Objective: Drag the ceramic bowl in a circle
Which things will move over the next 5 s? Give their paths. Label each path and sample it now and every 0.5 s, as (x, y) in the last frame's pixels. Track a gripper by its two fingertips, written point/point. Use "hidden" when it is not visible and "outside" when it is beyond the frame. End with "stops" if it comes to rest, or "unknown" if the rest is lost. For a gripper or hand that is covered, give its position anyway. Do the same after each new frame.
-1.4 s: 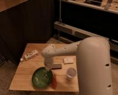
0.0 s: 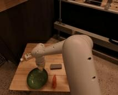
green ceramic bowl: (37, 78) (36, 76) (35, 74) (34, 71) (36, 70) (37, 70) (38, 71) (41, 72) (41, 73) (39, 74) (36, 73)
robot's right gripper: (41, 69)/(42, 68) (40, 68)/(40, 67) (38, 65)/(38, 64) (37, 63)/(38, 63) (39, 62)/(39, 62) (40, 62)/(40, 61) (43, 62)/(43, 62) (44, 64)/(44, 63) (43, 65)/(44, 64) (41, 65)/(42, 65) (38, 65)/(38, 64)

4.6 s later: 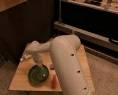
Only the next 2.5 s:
green ceramic bowl: (39, 74) (36, 73) (35, 72) (35, 71) (37, 70) (41, 68)
robot's right gripper: (41, 65)/(41, 65) (38, 65)/(38, 64) (36, 63)/(37, 62) (37, 63)/(37, 63) (39, 60)/(39, 59) (42, 59)/(42, 59)

